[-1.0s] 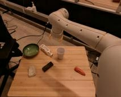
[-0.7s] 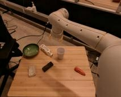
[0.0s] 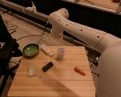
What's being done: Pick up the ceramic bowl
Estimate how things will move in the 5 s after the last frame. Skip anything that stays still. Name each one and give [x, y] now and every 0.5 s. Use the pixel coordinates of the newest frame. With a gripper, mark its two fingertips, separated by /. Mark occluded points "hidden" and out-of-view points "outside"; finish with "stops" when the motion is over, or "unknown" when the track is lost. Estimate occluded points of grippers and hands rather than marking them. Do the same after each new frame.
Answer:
robot's right gripper: [52, 41]/[63, 45] [52, 41]/[63, 45] [52, 41]/[63, 45] [49, 41]/[60, 45] [44, 43]/[55, 47] [42, 46]/[52, 49] [43, 46]/[53, 49] [41, 47]/[51, 51] stops

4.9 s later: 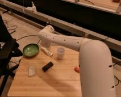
green ceramic bowl: [31, 51] [31, 51] [31, 51] [31, 51] [31, 51] [31, 51] [31, 51] [30, 50] [29, 49] [29, 49] [28, 44]
robot's right gripper: [41, 47]/[51, 51] [37, 45]/[46, 49] [30, 49]/[40, 49] [30, 49]/[40, 50] [31, 50]/[40, 53] [31, 50]/[40, 53] [32, 51]/[40, 53] [33, 51]/[39, 54] [36, 53]/[37, 54] [37, 51]/[38, 51] [38, 45]/[38, 45]

